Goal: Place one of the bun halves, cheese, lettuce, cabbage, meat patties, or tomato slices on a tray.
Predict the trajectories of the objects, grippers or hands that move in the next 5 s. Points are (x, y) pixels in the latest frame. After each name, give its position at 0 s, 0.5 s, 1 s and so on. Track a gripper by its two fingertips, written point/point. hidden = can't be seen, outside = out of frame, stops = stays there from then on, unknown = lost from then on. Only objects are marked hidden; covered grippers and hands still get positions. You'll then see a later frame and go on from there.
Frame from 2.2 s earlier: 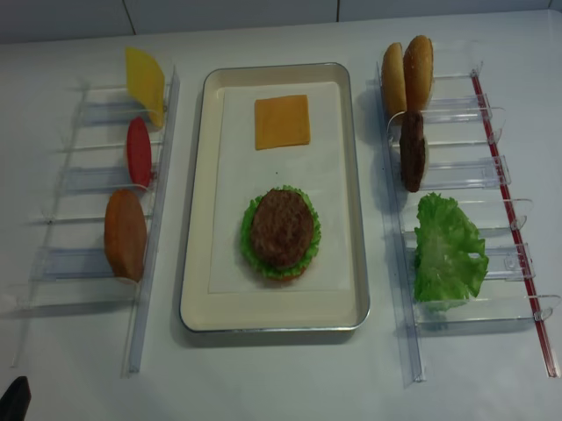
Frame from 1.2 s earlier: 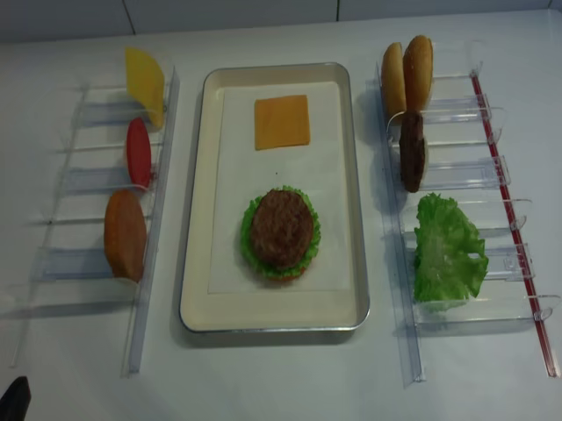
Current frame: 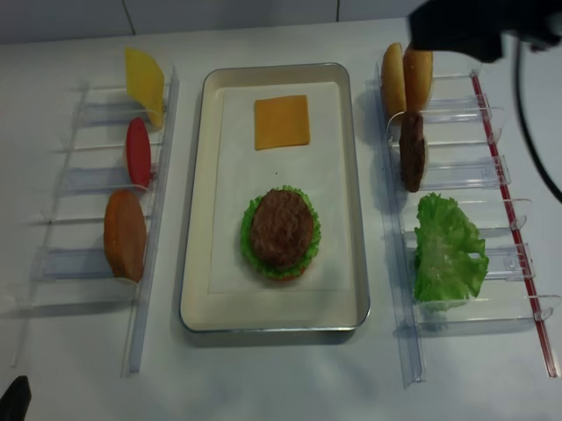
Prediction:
sesame top bun half: (393, 83) (393, 83) (393, 83) (393, 83) (393, 83) (394, 83) (395, 83) (396, 82) (396, 82) (393, 54) (388, 14)
right gripper: (410, 28)/(421, 40) (379, 37)/(419, 41) (375, 31)/(414, 25) (380, 44)/(417, 35) (379, 61)/(413, 53) (378, 67)/(410, 62) (380, 70)/(410, 67) (382, 71)/(410, 69) (384, 73)/(409, 71) outside outside

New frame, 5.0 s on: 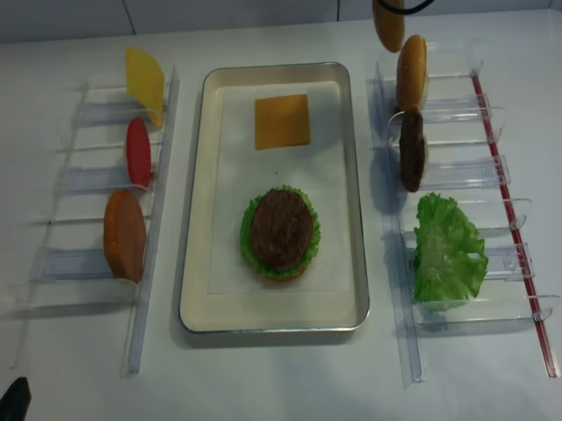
sesame top bun half: (388, 11) (393, 19) (373, 116) (336, 206) (288, 197) (274, 201) (275, 210) (274, 215) (274, 218) (279, 221) (280, 224)
right gripper: outside outside outside (331, 177)/(352, 188) (290, 164)/(310, 175) (278, 167)/(297, 181) (278, 178)/(297, 193) (277, 183)/(297, 198) (277, 183)/(297, 200) (289, 176)/(311, 195) (288, 156)/(315, 173)

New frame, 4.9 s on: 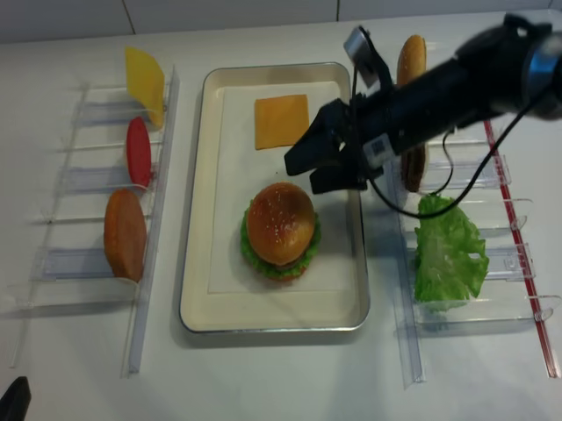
right gripper: (286, 164)/(312, 183) (299, 114)/(332, 119) outside outside outside outside outside outside outside outside outside

